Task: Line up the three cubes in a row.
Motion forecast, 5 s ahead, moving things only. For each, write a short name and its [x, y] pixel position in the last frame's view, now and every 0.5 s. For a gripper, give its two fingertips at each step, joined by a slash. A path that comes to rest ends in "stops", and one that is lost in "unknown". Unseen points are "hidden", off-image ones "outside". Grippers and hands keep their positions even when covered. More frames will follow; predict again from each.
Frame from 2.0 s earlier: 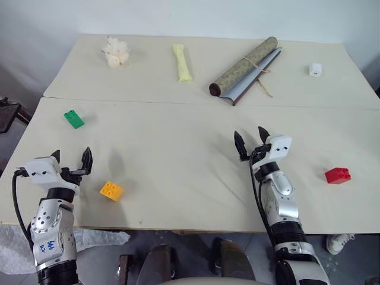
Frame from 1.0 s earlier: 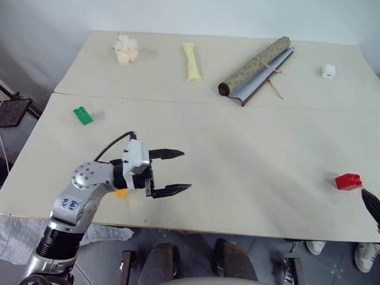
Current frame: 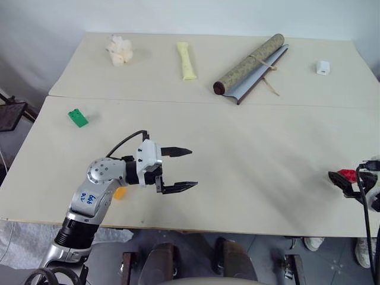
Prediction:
red toy block: [346, 177] [303, 164] [260, 152] [241, 148] [239, 148] [244, 148] [242, 148] hidden hidden [245, 149] [246, 149]
green toy block: [78, 118] [74, 119] [69, 120] [65, 121] [62, 122] [70, 119] [66, 121] [68, 119] [68, 118] [124, 112] [202, 137]
yellow toy block: [116, 190] [113, 191] [110, 193] [107, 194] [104, 195] [109, 192] [107, 193] [108, 192] [108, 192] [110, 192] [112, 192]
left gripper: [192, 152]/[198, 183] [182, 149]/[191, 178] [173, 146]/[183, 174] [136, 152]/[151, 176] [55, 173]/[81, 185] [19, 194]/[50, 194] [25, 119]/[52, 115] [48, 114]/[71, 110] [59, 115]/[73, 112] [120, 106]/[129, 112] [202, 129]/[206, 143]
right gripper: [328, 172]/[350, 169] [290, 166]/[302, 159] [252, 159]/[253, 149] [234, 161]/[231, 144] [232, 172]/[228, 143] [220, 189]/[215, 157] [214, 157]/[216, 126] [207, 145]/[213, 116] [205, 144]/[212, 115] [241, 149]/[250, 122] [273, 165]/[285, 140]

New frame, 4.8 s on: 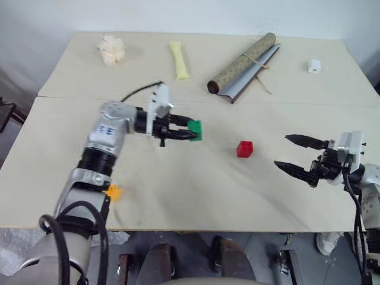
green toy block: [194, 130] [214, 148] [211, 148] stops
yellow toy block: [112, 192] hidden hidden [105, 194] [108, 194] [107, 194] [121, 167] [137, 133] [140, 125] [142, 123] [137, 122]
left gripper: [194, 121]/[199, 136] [215, 140]/[217, 153] [192, 129]/[193, 150] [151, 123]/[155, 149] [70, 170]/[89, 189] [75, 192]/[96, 208] [108, 181]/[120, 191] [120, 165]/[125, 172] [113, 137]/[123, 147] [117, 106]/[125, 111] [120, 111]/[126, 116]
right gripper: [274, 162]/[284, 137] [273, 170]/[286, 145] [255, 171]/[264, 143] [233, 176]/[237, 143] [216, 195]/[210, 158] [216, 199]/[208, 163] [229, 191]/[227, 159] [244, 186]/[247, 156] [244, 180]/[251, 151] [239, 169]/[248, 141] [238, 168]/[247, 140]

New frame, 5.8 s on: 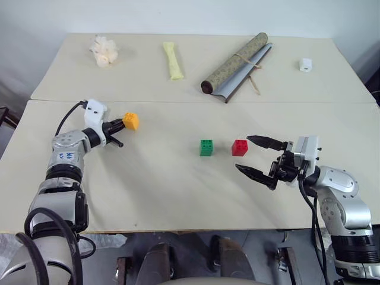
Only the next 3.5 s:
yellow toy block: [131, 121] [133, 121] [137, 120] [134, 123] [166, 133] [181, 148] [180, 150] [176, 150]
left gripper: [123, 119]/[126, 123] [123, 117]/[135, 121] [126, 113]/[145, 119] [131, 118]/[144, 123] [167, 127]/[174, 140] [184, 140]/[188, 155] [181, 137]/[183, 159] [163, 132]/[166, 157]
right gripper: [235, 164]/[246, 137] [235, 164]/[245, 137] [235, 164]/[244, 136] [232, 166]/[242, 138] [251, 170]/[261, 143] [266, 175]/[278, 150] [262, 177]/[274, 151] [257, 179]/[267, 151]

